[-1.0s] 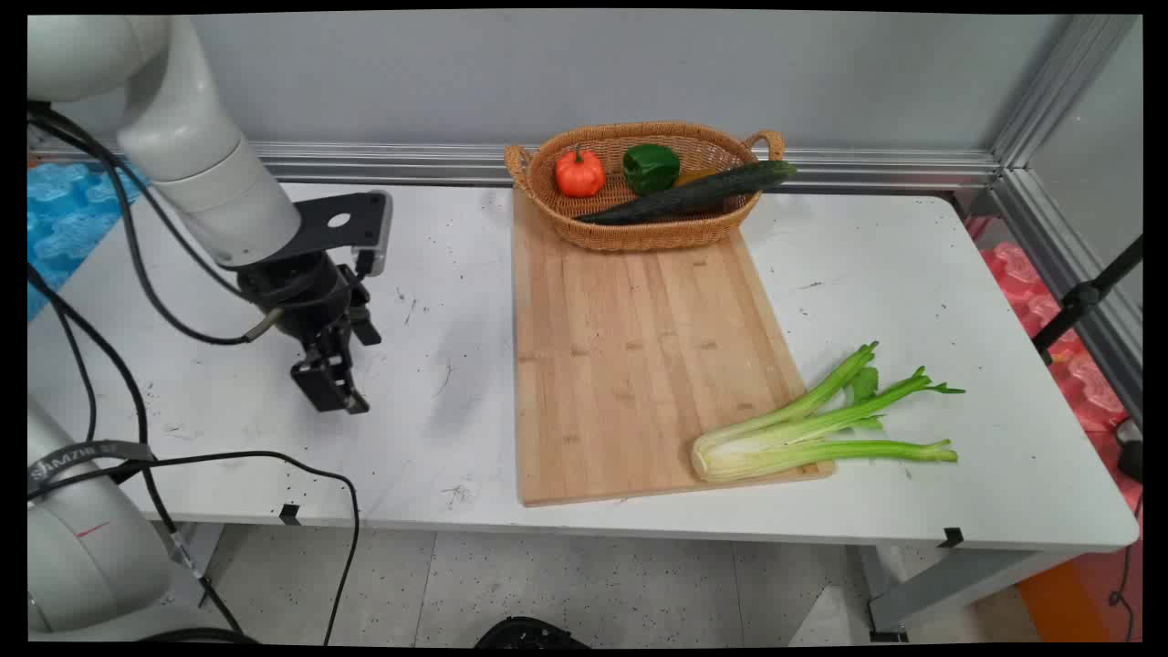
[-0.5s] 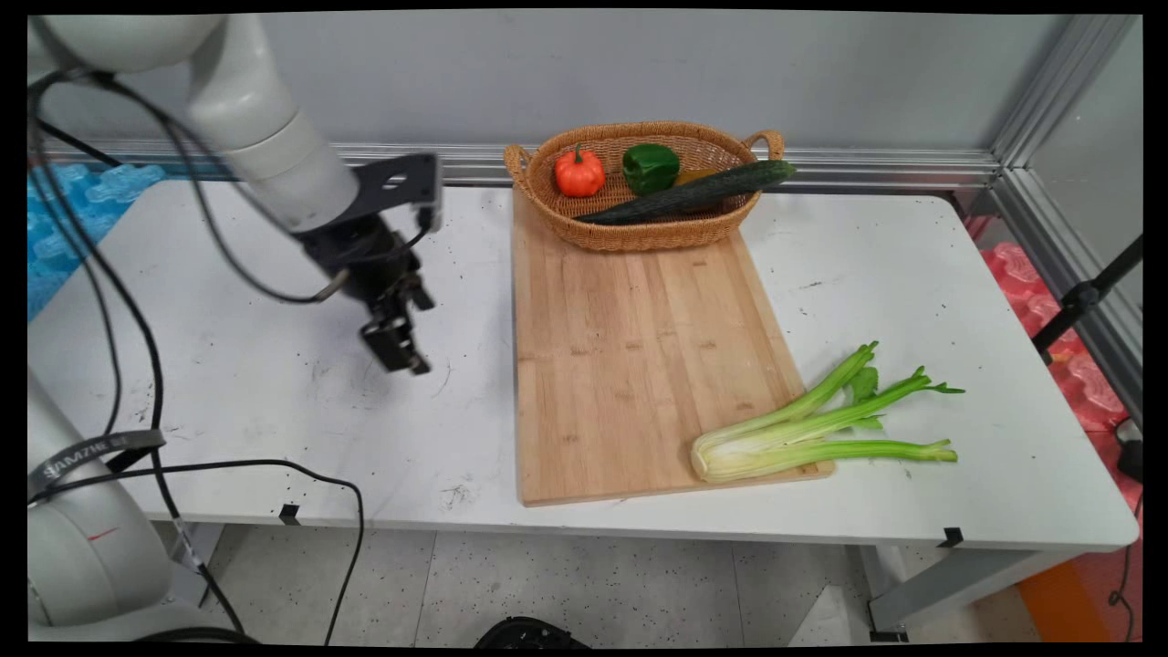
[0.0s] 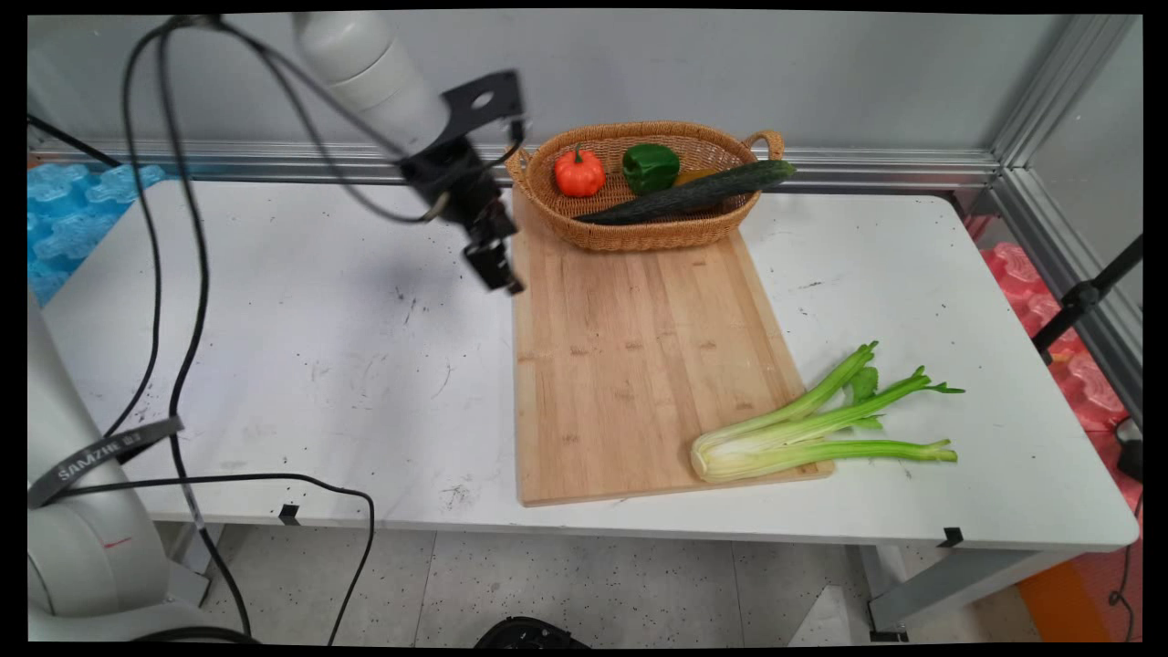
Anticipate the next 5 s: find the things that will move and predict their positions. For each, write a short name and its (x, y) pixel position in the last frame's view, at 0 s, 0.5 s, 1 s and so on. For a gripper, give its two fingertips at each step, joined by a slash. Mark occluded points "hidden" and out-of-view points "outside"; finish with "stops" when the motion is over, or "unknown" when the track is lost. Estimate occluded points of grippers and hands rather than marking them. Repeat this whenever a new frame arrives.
dark green cucumber: (692, 192) (692, 192) (692, 192) (692, 192) (692, 192) (692, 192) (692, 192) (704, 176) (732, 145) (763, 149) (762, 200)
black robot gripper: (515, 288)/(511, 230) (576, 225)/(567, 172) (617, 184)/(613, 138) (646, 188)/(642, 141) (662, 203)/(661, 159) (675, 212)/(671, 177) (681, 212)/(673, 185) (695, 194)/(687, 170) (729, 161)/(719, 138) (761, 167)/(750, 141) (760, 218)/(749, 189)

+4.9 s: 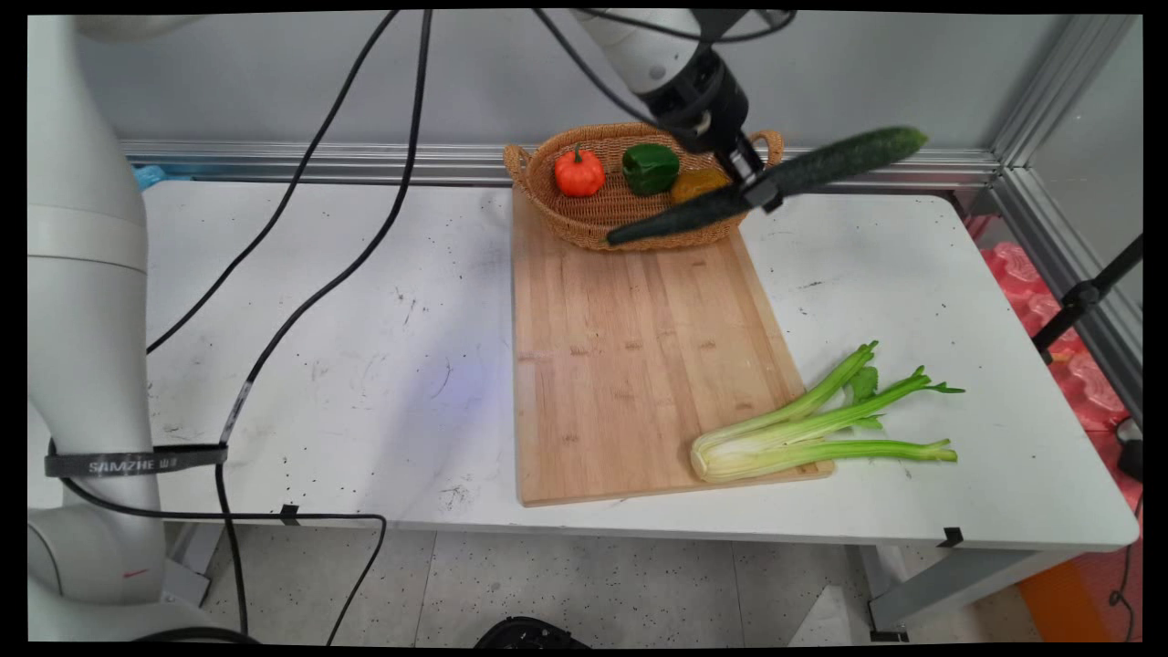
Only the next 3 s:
dark green cucumber: (772, 184) (734, 244) (701, 297) (687, 338) (686, 364) (689, 378) (690, 391)
black robot gripper: (768, 203)/(757, 173) (735, 261)/(725, 232) (704, 315)/(695, 285) (690, 355)/(683, 324) (689, 381)/(682, 350) (693, 394)/(685, 359) (697, 405)/(688, 363)

